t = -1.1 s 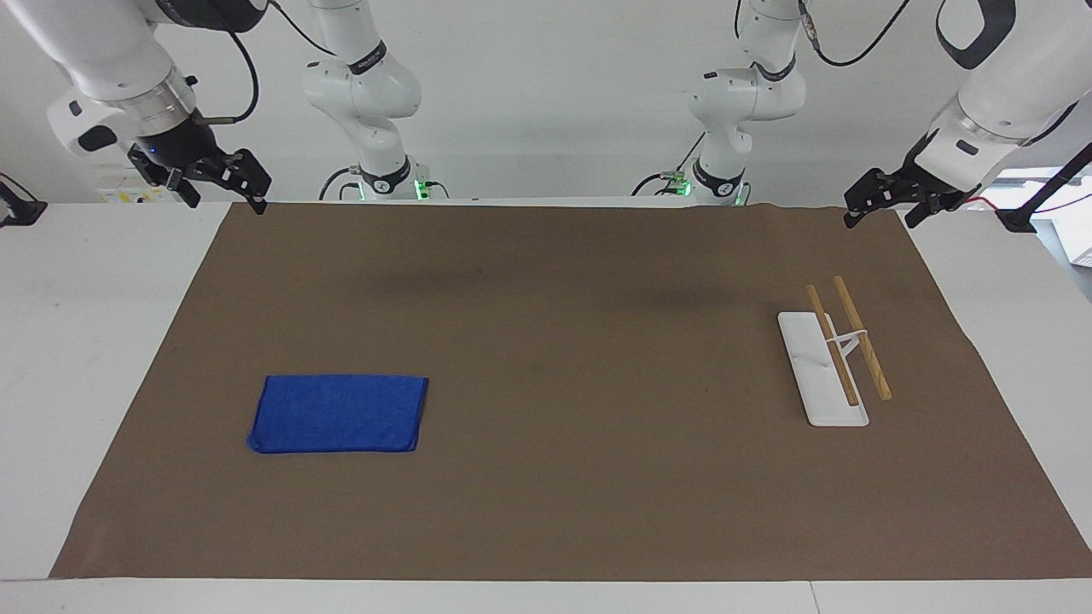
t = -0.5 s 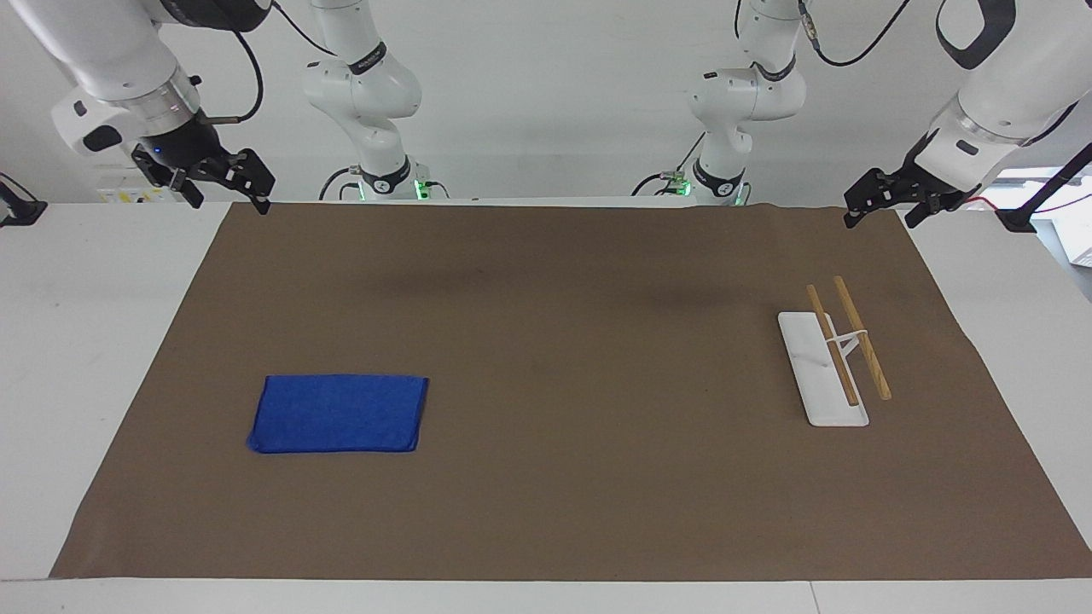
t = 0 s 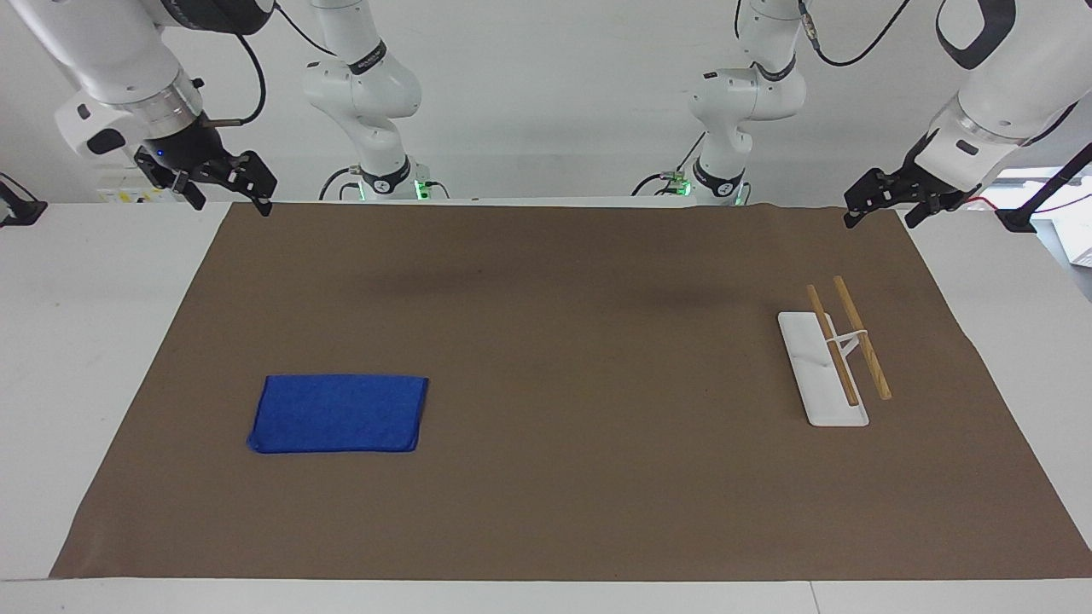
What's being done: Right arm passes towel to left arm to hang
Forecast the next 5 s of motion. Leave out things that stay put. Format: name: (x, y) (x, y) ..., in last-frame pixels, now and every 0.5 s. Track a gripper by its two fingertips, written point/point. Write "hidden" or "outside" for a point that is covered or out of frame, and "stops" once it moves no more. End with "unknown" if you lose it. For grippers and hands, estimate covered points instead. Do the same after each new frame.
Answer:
blue towel: (340, 413) (340, 413) (340, 413) (340, 413) (340, 413) (340, 413) (340, 411) (369, 398) (432, 373) (536, 332) (604, 314)
robot's left gripper: (852, 223)/(909, 222) (852, 223)/(909, 222) (852, 223)/(909, 222) (852, 223)/(909, 222) (852, 223)/(909, 222) (852, 223)/(909, 222) (852, 223)/(909, 222) (863, 220)/(916, 214) (780, 272)/(812, 245) (717, 285)/(730, 253) (676, 295)/(685, 261)
robot's right gripper: (203, 205)/(265, 210) (238, 267)/(299, 270) (304, 375)/(355, 379) (318, 394)/(364, 393) (324, 391)/(364, 389) (329, 388)/(362, 386) (343, 387)/(346, 387) (350, 374)/(353, 374) (425, 337)/(428, 337) (533, 301)/(535, 302) (603, 279)/(605, 280)

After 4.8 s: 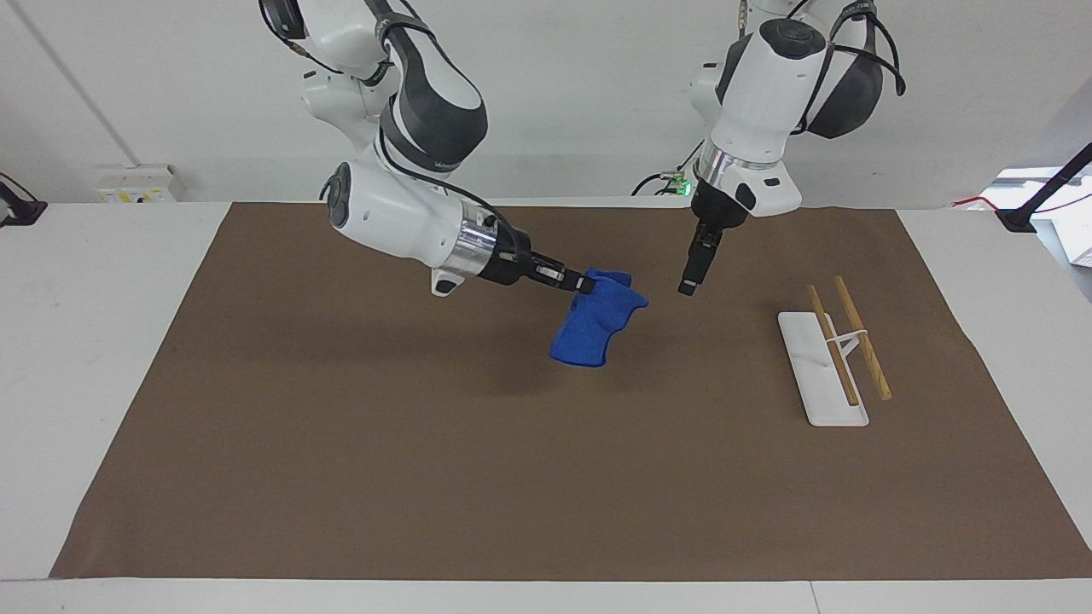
blue towel: (597, 317) (619, 306) (624, 304) (629, 305) (674, 313) (734, 326) (780, 329) (843, 340) (855, 350) (846, 358) (841, 360)
robot's left gripper: (687, 293)/(696, 259) (659, 303)/(669, 270) (656, 300)/(659, 293) (666, 300)/(666, 299) (693, 285)/(694, 284) (763, 293)/(763, 293) (821, 300)/(822, 299) (903, 307)/(903, 306) (944, 319)/(944, 318) (937, 329)/(943, 308) (960, 282)/(975, 248)
robot's right gripper: (588, 286)/(590, 286) (621, 272)/(623, 273) (628, 270)/(630, 271) (620, 273)/(629, 277) (494, 320)/(543, 325) (299, 320)/(355, 326) (225, 215)/(291, 222) (203, 215)/(270, 219) stops

